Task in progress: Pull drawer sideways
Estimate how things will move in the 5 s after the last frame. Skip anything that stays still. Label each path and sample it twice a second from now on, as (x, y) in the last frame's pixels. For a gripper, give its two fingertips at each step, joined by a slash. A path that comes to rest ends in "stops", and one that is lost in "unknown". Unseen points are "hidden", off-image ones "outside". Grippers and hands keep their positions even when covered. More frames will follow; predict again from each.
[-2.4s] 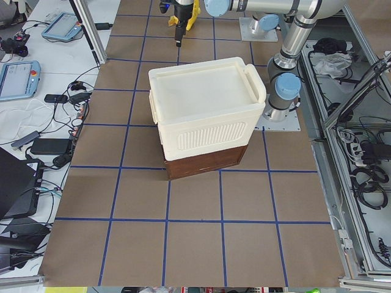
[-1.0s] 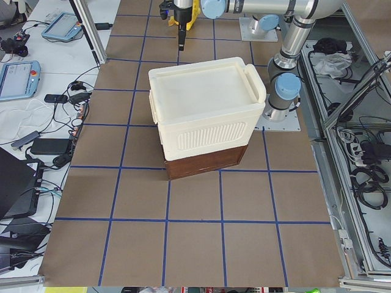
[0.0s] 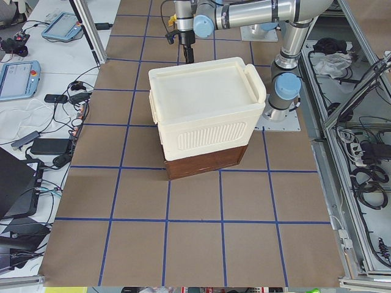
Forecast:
black robot gripper: (188, 67)/(192, 65) (190, 79)/(196, 77) (187, 85)/(194, 83) (184, 90)/(192, 88) (181, 94)/(189, 93) (177, 97)/(186, 95) (175, 100)/(184, 98) stops

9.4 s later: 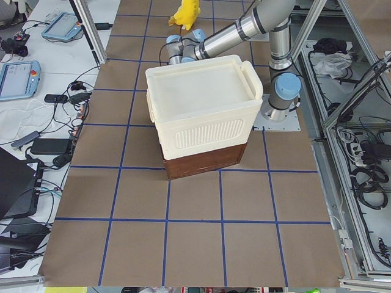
black robot gripper: (176, 97)/(180, 96) (176, 96)/(180, 95) (175, 95)/(179, 95) (175, 94)/(178, 94) (174, 93)/(178, 93) (174, 92)/(177, 91) (174, 90)/(177, 89) (174, 89)/(178, 88) (174, 87)/(178, 87) (174, 86)/(177, 85) (173, 82)/(177, 82)

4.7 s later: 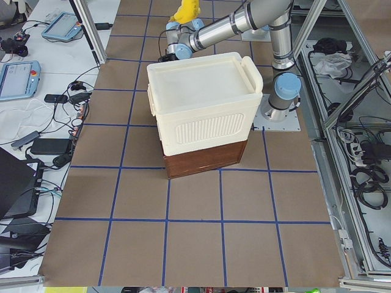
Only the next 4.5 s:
black robot gripper: (173, 85)/(177, 85) (173, 80)/(177, 79) (172, 75)/(176, 74) (172, 69)/(175, 68) (176, 57)/(179, 55) (181, 43)/(183, 42) (181, 46)/(182, 44) stops

